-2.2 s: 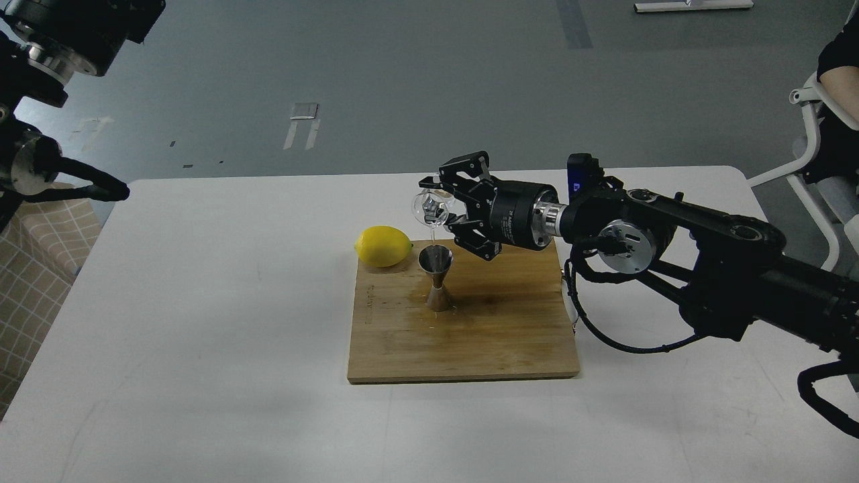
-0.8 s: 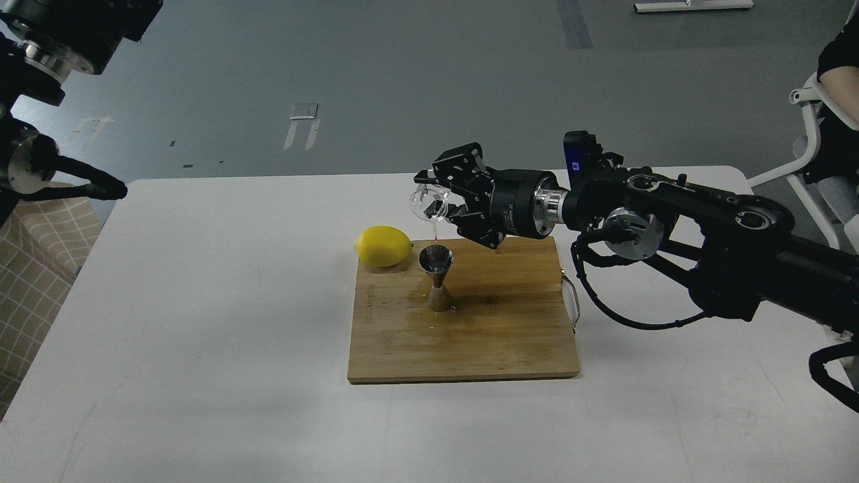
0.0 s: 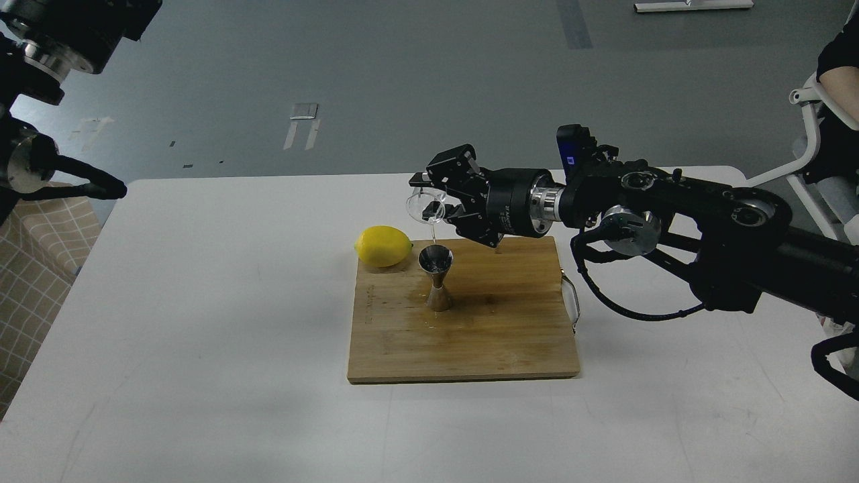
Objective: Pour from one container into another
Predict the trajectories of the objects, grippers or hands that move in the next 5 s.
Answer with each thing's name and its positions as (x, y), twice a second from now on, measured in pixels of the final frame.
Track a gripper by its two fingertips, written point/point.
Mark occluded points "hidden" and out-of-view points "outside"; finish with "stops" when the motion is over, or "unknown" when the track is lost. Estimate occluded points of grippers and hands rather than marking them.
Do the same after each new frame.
small clear glass cup: (428, 204) (425, 207) (424, 210) (423, 211) (423, 211) (423, 211) (423, 212) (423, 215) (423, 215) (430, 198) (460, 172)
robot's right gripper: (415, 185)/(426, 209) (413, 189)/(425, 212) (409, 190)/(422, 212) (409, 194)/(422, 215) (409, 194)/(422, 215) (408, 194)/(422, 215) (408, 197)/(423, 217) (408, 201)/(423, 220) (410, 199)/(425, 219) (415, 181)/(425, 205) (436, 156)/(440, 185)

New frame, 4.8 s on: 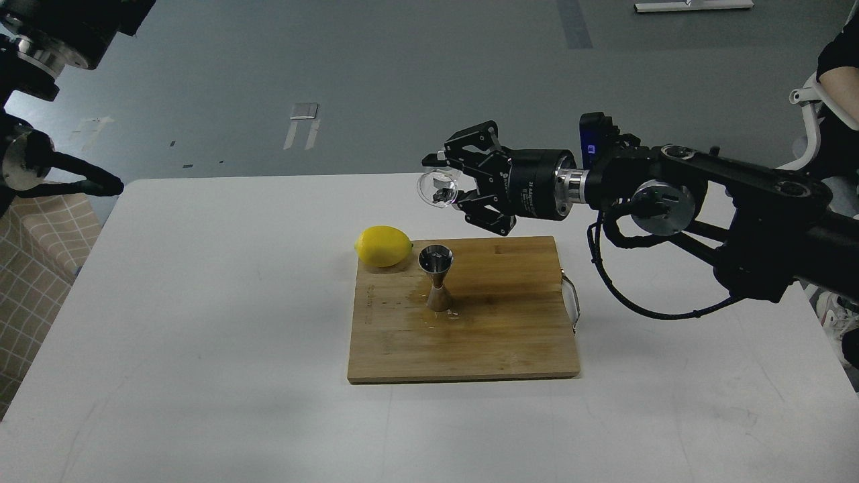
small clear glass cup: (440, 186) (494, 148) (598, 169) (697, 206) (707, 272) (703, 298) (703, 299) (705, 303) stops
robot's right gripper: (428, 166)/(436, 194) (483, 132)/(477, 162) (601, 131)/(582, 156) (694, 189)/(668, 206) (709, 255)/(682, 264) (707, 288)/(680, 293) (707, 297)/(678, 301) (713, 300)/(672, 306) (717, 301)/(669, 308) (747, 288)/(693, 296) (758, 279)/(697, 290)

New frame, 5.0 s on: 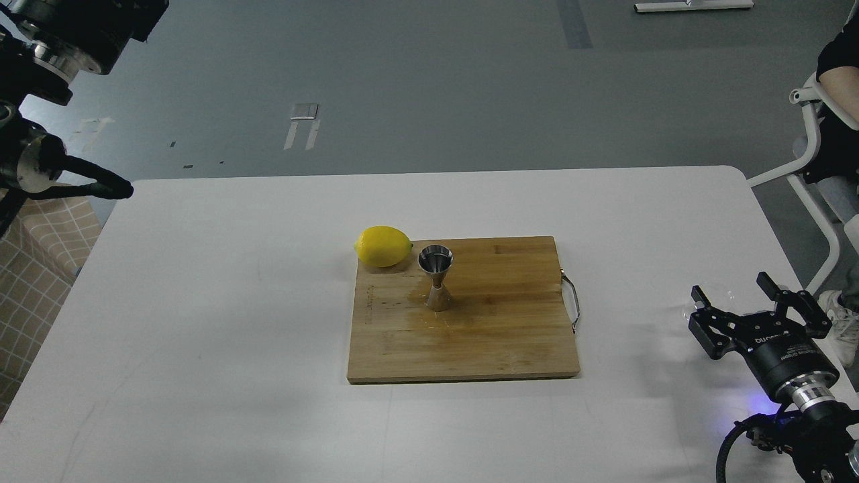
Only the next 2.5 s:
robot's left gripper: outside outside outside outside outside/(216, 21) (230, 35)/(266, 89)
robot's right gripper: (758, 279)/(697, 290) (820, 209)/(748, 230) outside/(816, 55) outside outside outside/(473, 49)

